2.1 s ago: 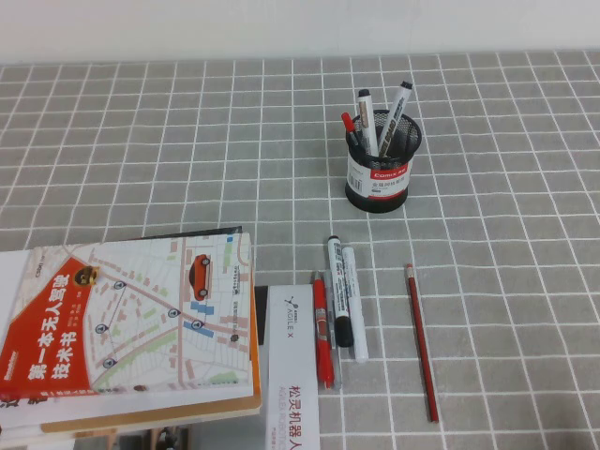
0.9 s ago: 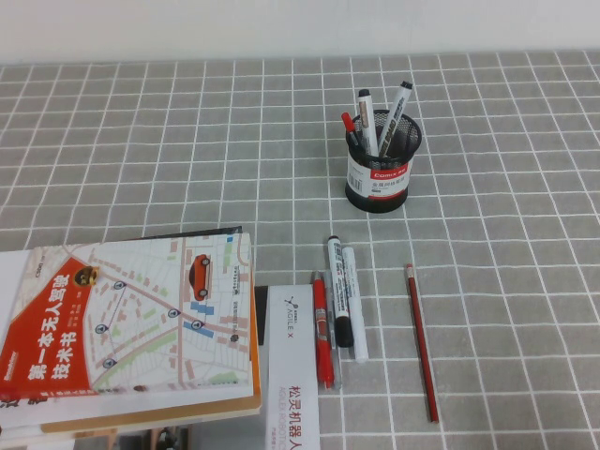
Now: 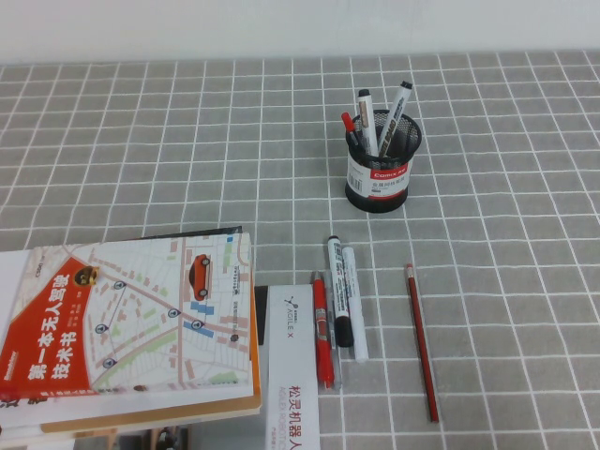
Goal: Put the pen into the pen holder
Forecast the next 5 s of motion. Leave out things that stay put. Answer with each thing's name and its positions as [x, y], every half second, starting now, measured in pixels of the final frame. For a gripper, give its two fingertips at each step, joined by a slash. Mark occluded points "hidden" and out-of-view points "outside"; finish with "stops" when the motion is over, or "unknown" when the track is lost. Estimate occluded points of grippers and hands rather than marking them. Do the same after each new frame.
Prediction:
dark red pencil: [423, 343] [423, 343] [423, 343] [423, 343] [423, 343] [423, 343] [416, 342] [404, 247] [406, 79] [399, 50] [395, 117]
robot's right gripper: outside outside outside [486, 286]/[486, 286] [410, 295]/[422, 290] [401, 290]/[421, 285] [401, 299]/[407, 298] [384, 189]/[386, 188] [423, 0]/outside outside [388, 55]/[415, 46]

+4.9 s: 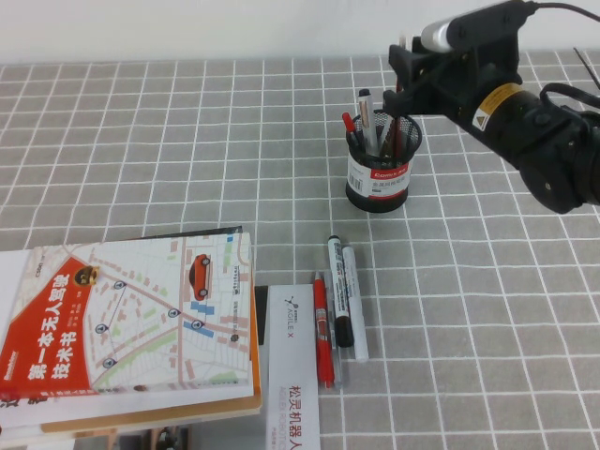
dark red pencil: [399, 115] [377, 126] stops
robot's right gripper: [393, 52]/[410, 47] outside outside outside outside outside outside outside stops

